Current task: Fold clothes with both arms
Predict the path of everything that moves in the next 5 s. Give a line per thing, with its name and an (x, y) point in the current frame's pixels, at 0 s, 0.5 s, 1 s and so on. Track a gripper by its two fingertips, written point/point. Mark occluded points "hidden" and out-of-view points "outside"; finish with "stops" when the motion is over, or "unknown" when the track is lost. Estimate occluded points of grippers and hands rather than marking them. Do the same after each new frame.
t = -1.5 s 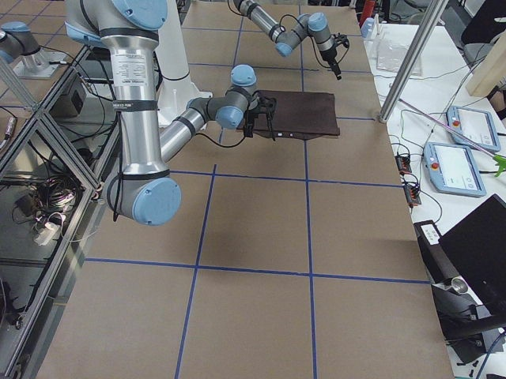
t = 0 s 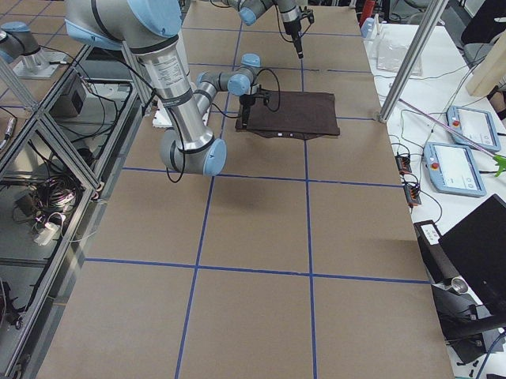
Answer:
robot's left gripper: (299, 50)/(301, 58) (299, 50)/(301, 58) (298, 50)/(301, 59) (297, 51)/(299, 60) (297, 52)/(299, 60) (274, 65)/(277, 72) (245, 82)/(249, 90) (242, 87)/(246, 94) (244, 90)/(245, 93) stops
robot's right gripper: (246, 117)/(244, 128) (244, 123)/(242, 133) (245, 126)/(244, 136) (244, 134)/(243, 144) (246, 132)/(245, 143) (254, 112)/(253, 125) (255, 104)/(255, 119) (255, 103)/(255, 117) (256, 103)/(255, 117) (255, 104)/(254, 118) (251, 105)/(242, 118)

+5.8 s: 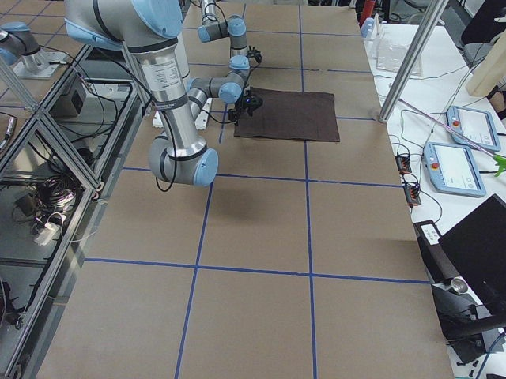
dark brown cloth: (288, 115) (288, 115) (287, 115) (286, 115) (286, 116) (286, 116) (285, 116) (285, 117) (278, 114) (271, 112) (265, 110)
robot's left gripper: (245, 90)/(245, 90) (245, 90)/(245, 90) (245, 90)/(245, 90) (245, 89)/(245, 90) (245, 89)/(246, 90) (245, 89)/(246, 90) (245, 90)/(246, 90) (245, 90)/(246, 90) (245, 89)/(245, 89) (232, 81)/(232, 81) (219, 73)/(219, 74)
robot's right gripper: (250, 117)/(237, 126) (248, 121)/(234, 128) (244, 124)/(230, 131) (244, 124)/(230, 131) (243, 124)/(231, 130) (242, 124)/(234, 129) (243, 124)/(236, 128) (241, 125)/(241, 125) (242, 119)/(241, 119) (236, 114)/(235, 114) (231, 108)/(230, 109)

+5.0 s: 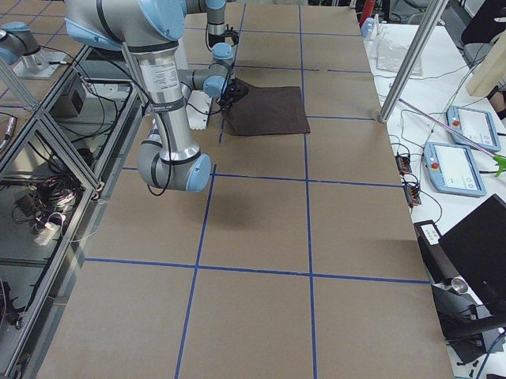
dark brown cloth: (265, 110) (272, 109) (278, 109) (280, 108) (282, 108) stops
robot's left gripper: (219, 73)/(219, 74) (248, 66)/(248, 66) (269, 68)/(269, 69) (273, 69)/(273, 69) (294, 74)/(295, 75) (320, 62)/(329, 69) (322, 46)/(328, 53) (319, 9)/(319, 18) outside outside outside
robot's right gripper: (230, 108)/(230, 109) (250, 103)/(250, 104) (276, 105)/(275, 106) (283, 106)/(282, 107) (301, 109)/(299, 111) (333, 107)/(324, 117) (347, 120)/(338, 133) (344, 173)/(343, 193) (307, 232)/(310, 259) (285, 250)/(287, 279) (282, 243)/(281, 273)

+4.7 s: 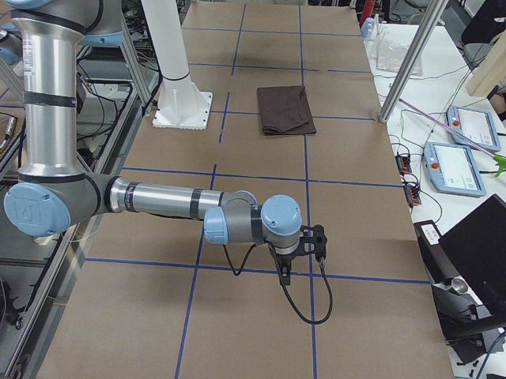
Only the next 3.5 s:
robot's right gripper: (285, 248)/(285, 277) (279, 243)/(277, 273) (279, 239)/(275, 268) (280, 237)/(276, 265) stops

